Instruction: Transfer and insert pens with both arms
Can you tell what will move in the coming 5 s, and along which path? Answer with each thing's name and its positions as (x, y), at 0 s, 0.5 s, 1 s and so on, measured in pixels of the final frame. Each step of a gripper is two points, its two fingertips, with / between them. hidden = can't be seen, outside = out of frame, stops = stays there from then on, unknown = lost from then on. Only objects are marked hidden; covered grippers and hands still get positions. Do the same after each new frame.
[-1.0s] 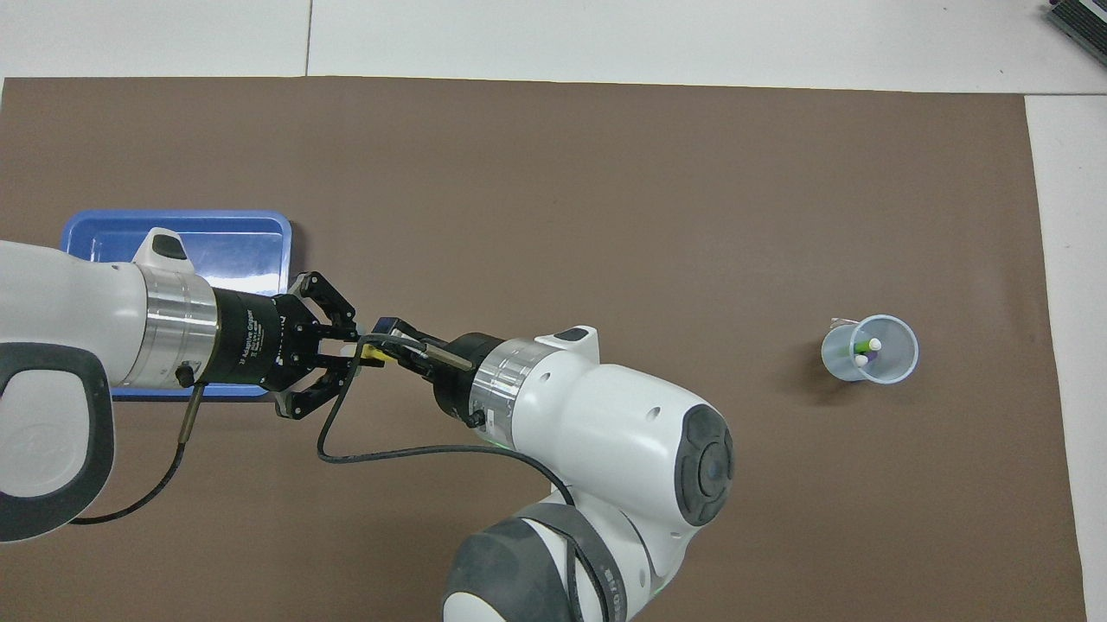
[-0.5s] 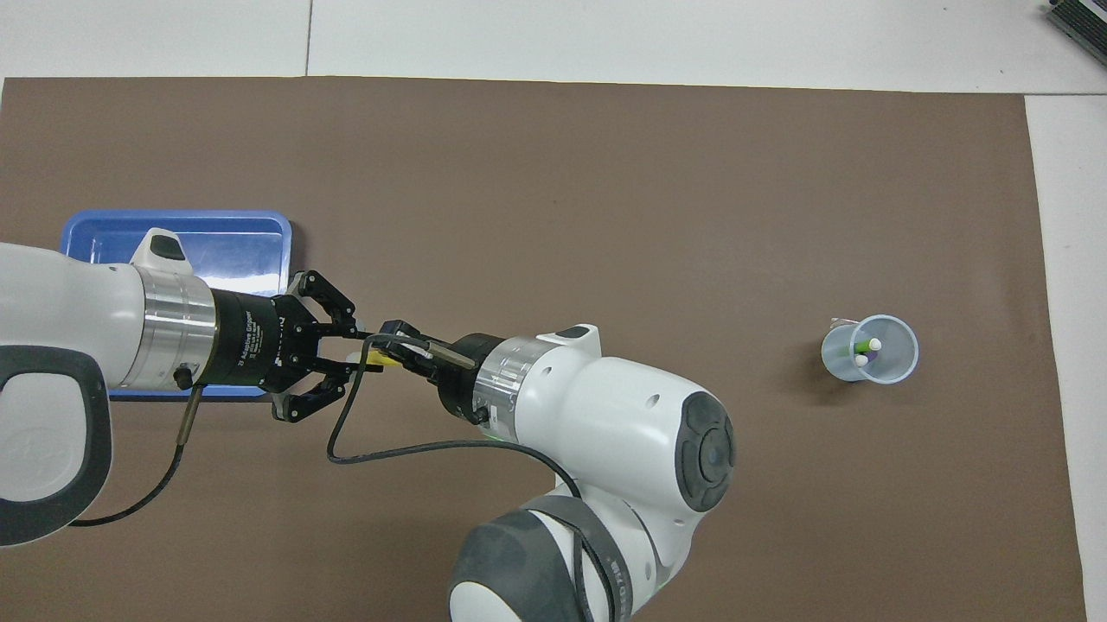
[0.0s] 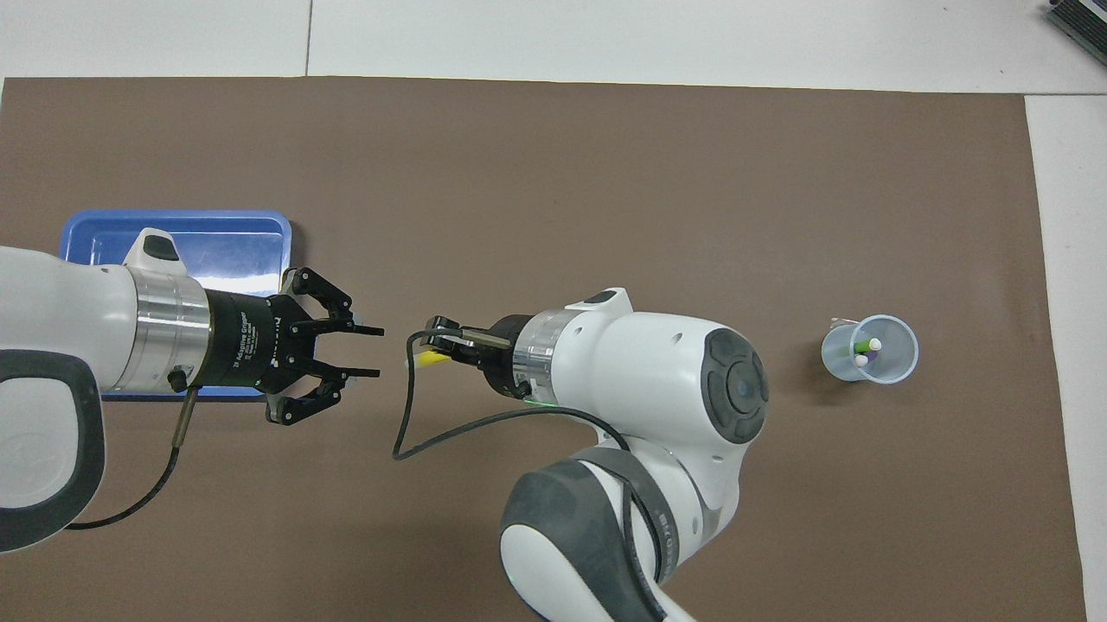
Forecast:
yellow pen: (438, 358) hidden hidden hidden hidden hidden hidden hidden (868, 366) hidden (868, 366)
green pen: (863, 347) hidden hidden hidden (863, 347) (877, 331) (881, 334) stops
robot's left gripper: (375, 331)/(371, 368) (354, 356)/(339, 383) (280, 375)/(237, 389) (217, 343)/(133, 360) (162, 304)/(74, 327) (136, 290)/(46, 315) (99, 272)/(5, 299) (127, 268)/(31, 290) stops
robot's right gripper: (449, 347)/(435, 342) (617, 326)/(603, 325) (841, 307)/(829, 317) (892, 302)/(881, 313) (902, 334)/(892, 343) (919, 322)/(881, 359) (934, 314)/(877, 357) (957, 332)/(882, 363) (946, 340)/(865, 364) (945, 351)/(863, 368) (974, 345)/(891, 358)

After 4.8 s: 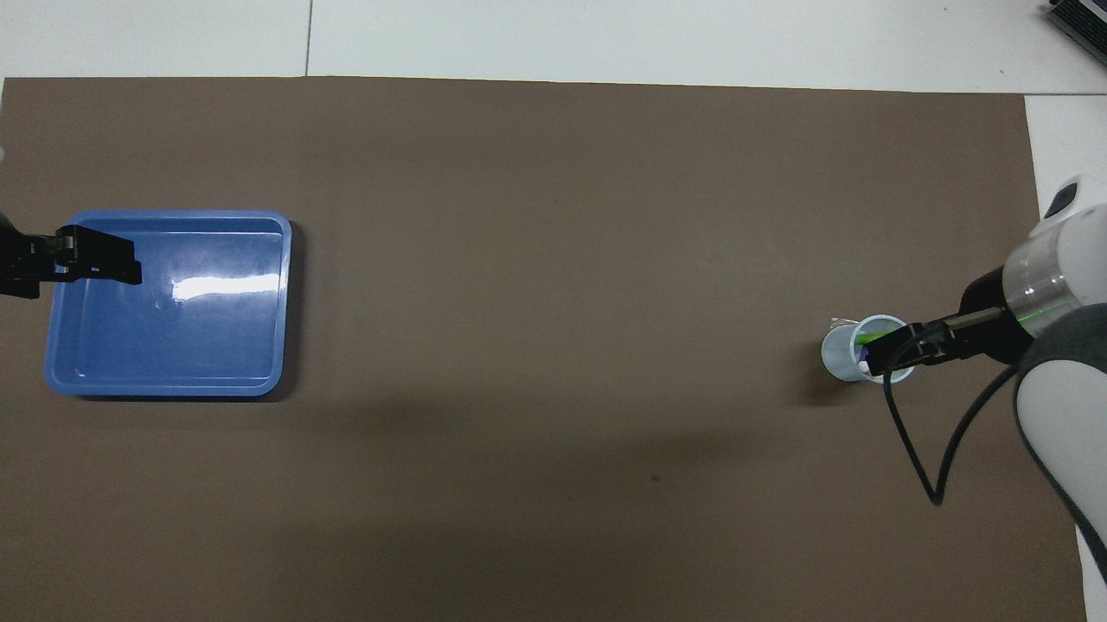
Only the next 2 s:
robot's right gripper: (973, 346)/(890, 359) (975, 337)/(892, 349) (974, 328)/(892, 340) (975, 327)/(893, 339) (982, 307)/(897, 320)

